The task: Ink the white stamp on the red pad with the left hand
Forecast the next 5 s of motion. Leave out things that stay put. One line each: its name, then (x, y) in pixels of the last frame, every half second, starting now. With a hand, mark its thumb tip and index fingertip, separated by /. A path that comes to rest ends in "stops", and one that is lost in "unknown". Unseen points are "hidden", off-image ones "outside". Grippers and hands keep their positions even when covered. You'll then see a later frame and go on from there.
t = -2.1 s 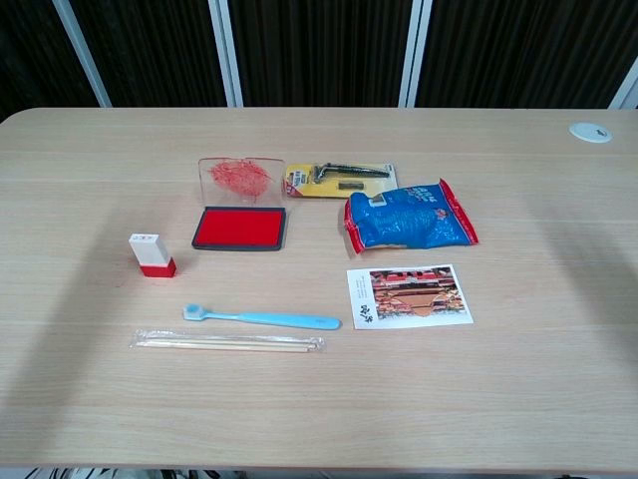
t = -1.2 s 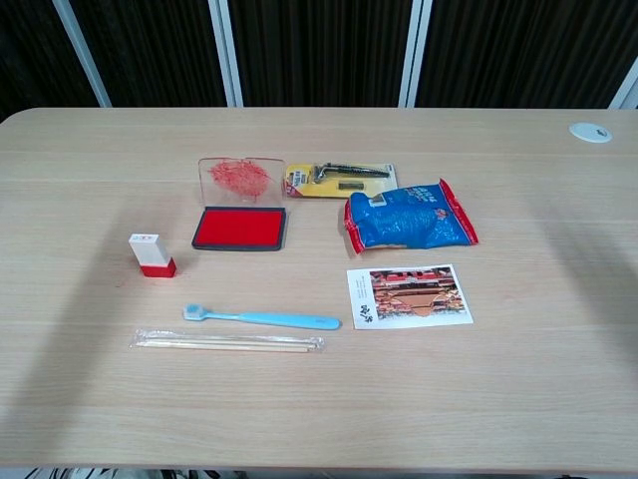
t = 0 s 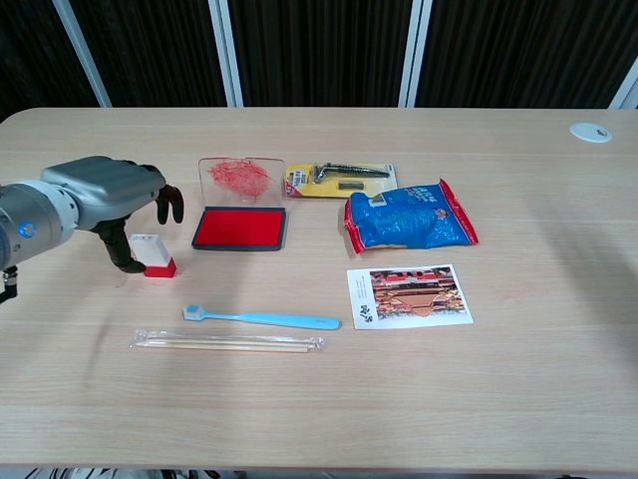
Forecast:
white stamp with red base: (153, 255) (153, 255) (153, 255) (153, 255) (155, 251) (178, 214) (212, 196) (221, 200) (221, 209) stops
left robot hand: (144, 268)/(162, 223) (152, 264)/(155, 236) (145, 260)/(143, 236) (145, 258)/(141, 237) (148, 251)/(142, 234) (172, 214)/(166, 197) (207, 195)/(202, 178) (216, 200)/(214, 183) (216, 209)/(214, 191) stops

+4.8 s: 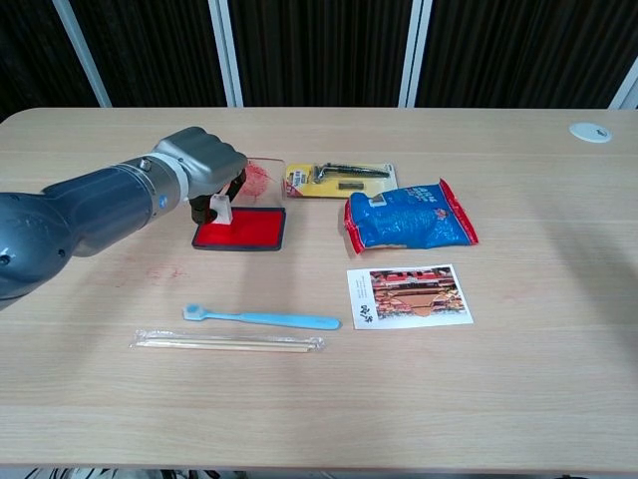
white stamp with red base: (220, 214) (220, 209) (217, 213) (216, 215) (216, 206) (197, 198) (168, 229) (158, 245) (154, 252) (151, 252) (149, 253)
left robot hand: (215, 215)/(213, 198) (215, 210)/(213, 193) (212, 213)/(210, 196) (211, 217)/(209, 199) (211, 206)/(209, 188) (192, 198)/(189, 179) (163, 229)/(159, 210) (154, 245)/(151, 227) (150, 251)/(148, 233) (147, 252)/(145, 234) (141, 256)/(140, 232)

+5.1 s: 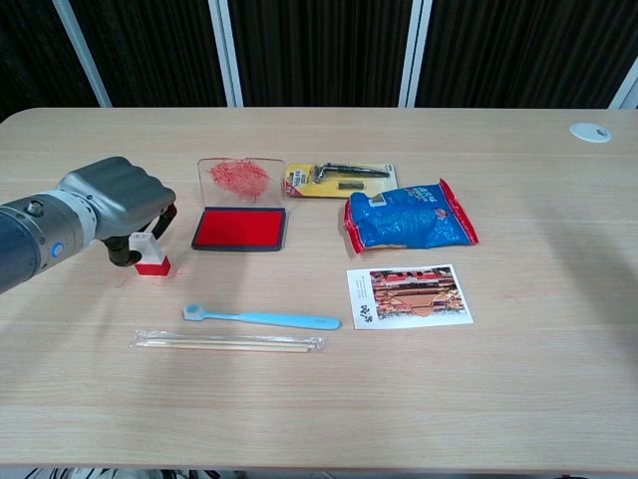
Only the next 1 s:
left robot hand: (140, 256)/(140, 232) (126, 265)/(153, 206) (77, 223)/(118, 122)

